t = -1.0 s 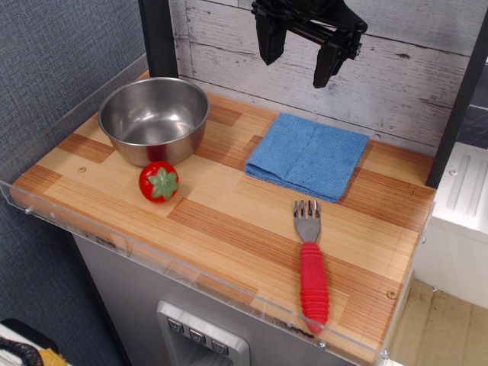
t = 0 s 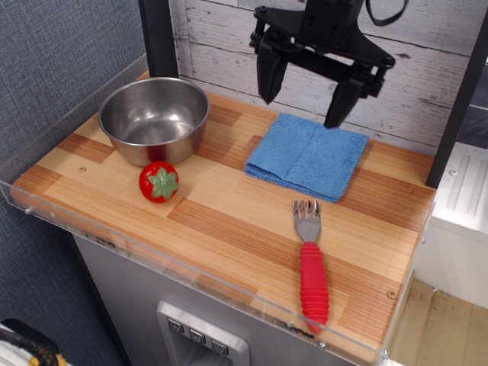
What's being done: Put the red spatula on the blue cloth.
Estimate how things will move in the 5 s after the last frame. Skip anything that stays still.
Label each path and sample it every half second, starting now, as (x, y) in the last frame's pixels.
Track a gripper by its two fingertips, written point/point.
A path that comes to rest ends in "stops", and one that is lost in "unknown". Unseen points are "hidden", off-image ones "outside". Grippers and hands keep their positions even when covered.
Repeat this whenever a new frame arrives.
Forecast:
red-handled fork (spatula): (311, 266) (311, 266) (311, 266) (311, 266) (313, 266) (317, 267) (321, 267) (323, 231) (325, 196) (315, 141) (305, 116)
black robot gripper: (268, 103)/(330, 127) (266, 154)/(338, 174) (280, 223)/(346, 236) (266, 246)/(334, 257) (266, 263)/(328, 272) (284, 271)/(333, 280) (302, 279)/(338, 287) (301, 246)/(337, 257) (300, 212)/(335, 227) (290, 156)/(324, 173) (283, 129)/(313, 146)

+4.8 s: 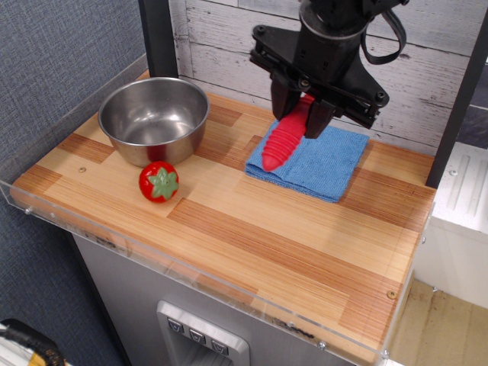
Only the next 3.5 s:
red-handled fork (spatula): (303, 108) (309, 129) (315, 151) (317, 167) (316, 175) stops
black robot gripper: (280, 120)/(311, 138) (287, 141)/(315, 158) (295, 161)/(319, 177) (296, 172)/(321, 188) (290, 170)/(327, 193) (291, 114)/(342, 145) (284, 63)/(340, 97) (281, 63)/(338, 98)

